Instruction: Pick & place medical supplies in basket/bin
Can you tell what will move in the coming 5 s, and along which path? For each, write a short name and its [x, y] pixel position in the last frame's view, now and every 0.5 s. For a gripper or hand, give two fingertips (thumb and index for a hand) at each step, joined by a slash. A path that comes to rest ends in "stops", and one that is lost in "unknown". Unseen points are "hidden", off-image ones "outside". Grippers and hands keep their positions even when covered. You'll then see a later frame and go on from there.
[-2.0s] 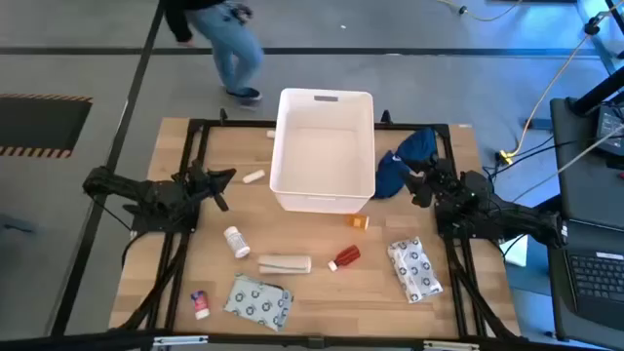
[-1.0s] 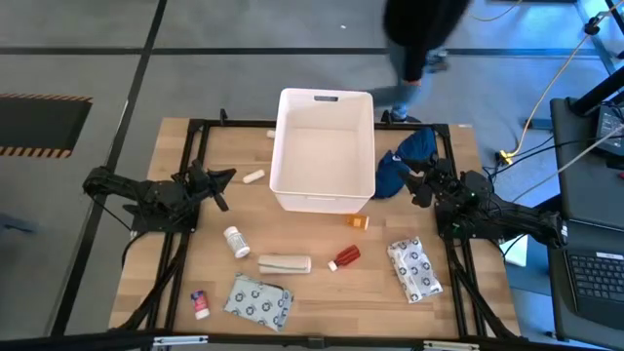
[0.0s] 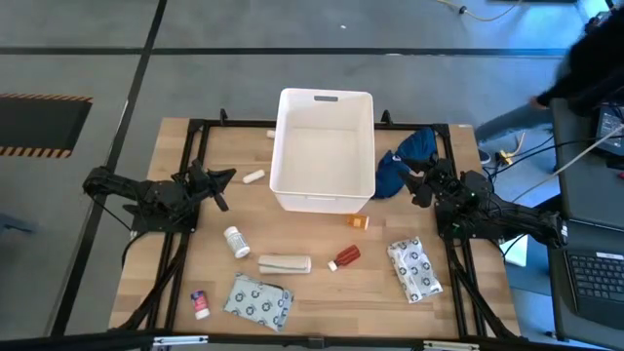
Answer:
robot's left gripper: [236, 170]/[237, 171] [236, 170]/[237, 171] [236, 170]/[237, 171] [236, 170]/[237, 171] [236, 170]/[236, 170] [234, 168]/[235, 168] [237, 171]/[241, 178] [242, 172]/[247, 181] [248, 170]/[253, 179] [252, 170]/[257, 177] [250, 177]/[254, 184]

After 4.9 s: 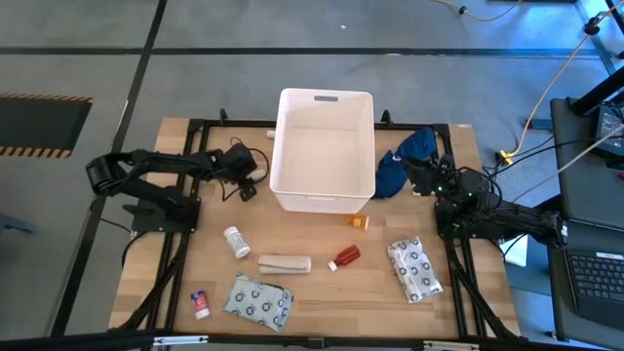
small white gauze roll: [254, 175] [253, 173] [250, 141] hidden hidden hidden hidden hidden hidden hidden hidden
robot's left gripper: [250, 177]/[254, 185] [251, 177]/[252, 178] [248, 151]/[250, 153] [270, 111]/[271, 113] [321, 134]/[322, 137] [323, 139]/[323, 142] [315, 144]/[315, 146] [312, 137]/[313, 144] [313, 122]/[315, 132] [319, 109]/[322, 120] [321, 113]/[324, 125]
robot's right gripper: [401, 160]/[406, 155] [403, 160]/[407, 153] [412, 156]/[419, 147] [403, 171]/[412, 163] [411, 185]/[420, 176] [411, 185]/[420, 176] [411, 185]/[420, 176] [410, 188]/[419, 180] [421, 200]/[429, 190] [419, 200]/[425, 189] [424, 200]/[431, 189]

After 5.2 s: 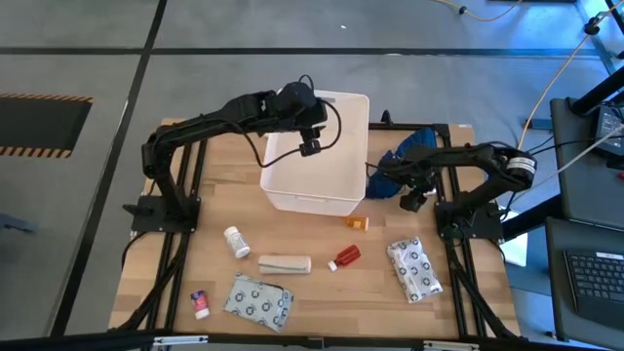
orange pill bottle: [357, 223] [358, 217] [358, 217] [358, 218] [358, 218] [358, 213] [358, 213] [359, 217] [366, 217] stops
hand on the right: outside outside outside outside outside outside outside outside [353, 349]/[361, 345] [348, 345]/[353, 335] outside
robot's left gripper: [321, 113]/[324, 125] [321, 113]/[324, 125] [321, 114]/[324, 126] [321, 114]/[324, 126] [321, 114]/[325, 126] [321, 114]/[324, 125] [284, 109]/[289, 120] [241, 117]/[248, 126] [245, 153]/[252, 161] [241, 140]/[248, 149] [232, 131]/[240, 139]
robot's right gripper: [424, 200]/[430, 189] [416, 189]/[421, 177] [425, 197]/[425, 185] [428, 201]/[428, 191] [425, 195]/[425, 192] [410, 182]/[410, 179] [386, 139]/[388, 136] [332, 116]/[334, 113] [318, 134]/[318, 131] [320, 140]/[321, 137] [321, 154]/[320, 145]

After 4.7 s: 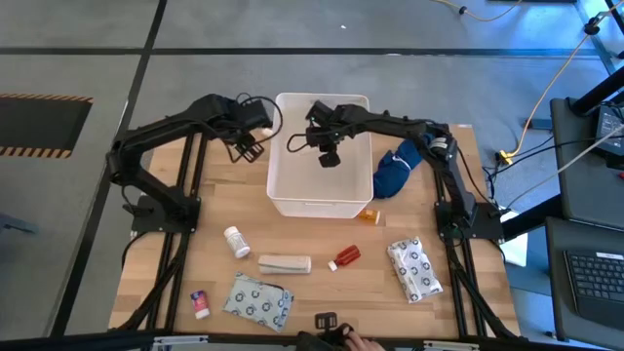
robot's left gripper: [235, 133]/[244, 141] [232, 131]/[240, 139] [233, 128]/[241, 137] [248, 130]/[254, 139] [246, 130]/[252, 140] [249, 123]/[254, 133] [253, 125]/[255, 134] [264, 123]/[264, 132] [271, 126]/[271, 135] [271, 130]/[270, 139] [265, 133]/[265, 136]
robot's right gripper: [321, 148]/[320, 143] [321, 155]/[320, 143] [318, 143]/[320, 129] [337, 123]/[340, 108] [371, 141]/[375, 128] [405, 161]/[407, 149] [414, 158]/[416, 146] [415, 151]/[417, 142] stops

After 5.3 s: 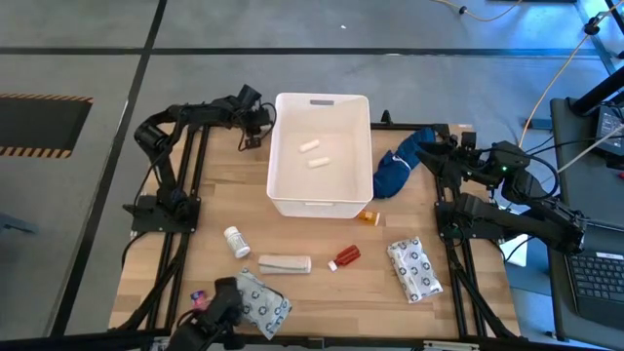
small white gauze roll: [265, 128] [258, 108] [261, 97] [282, 104] [301, 117] [312, 130] [315, 136] [314, 137] hidden hidden hidden
robot's left gripper: [260, 127]/[260, 130] [249, 104]/[250, 106] [267, 107]/[268, 109] [285, 107]/[287, 110] [305, 122]/[306, 125] [313, 134]/[314, 137] [314, 139]/[316, 142] [308, 126]/[310, 129] [307, 135]/[308, 138] [304, 146]/[305, 149] [311, 143]/[311, 145]

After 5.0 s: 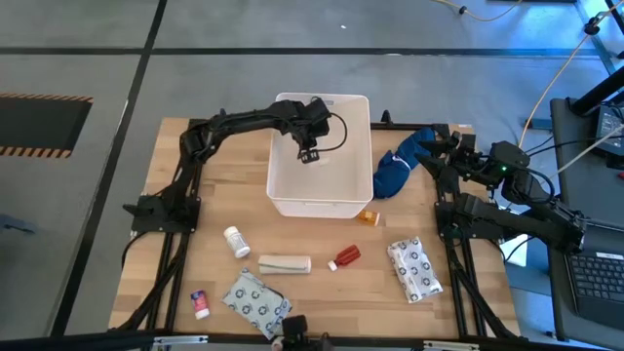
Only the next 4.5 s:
robot's left gripper: [311, 142]/[312, 145] [306, 137]/[307, 143] [305, 129]/[308, 140] [309, 101]/[314, 112] [285, 116]/[288, 126] [280, 181]/[277, 193] [289, 212]/[285, 225] [298, 221]/[292, 239] [305, 252]/[303, 274] [305, 254]/[305, 277]
robot's right gripper: [414, 154]/[417, 142] [414, 154]/[418, 142] [415, 151]/[418, 141] [420, 145]/[421, 137] [419, 145]/[420, 137] [416, 146]/[419, 139] [415, 149]/[418, 142] [412, 155]/[416, 148] [412, 157]/[415, 149] [410, 163]/[415, 155]

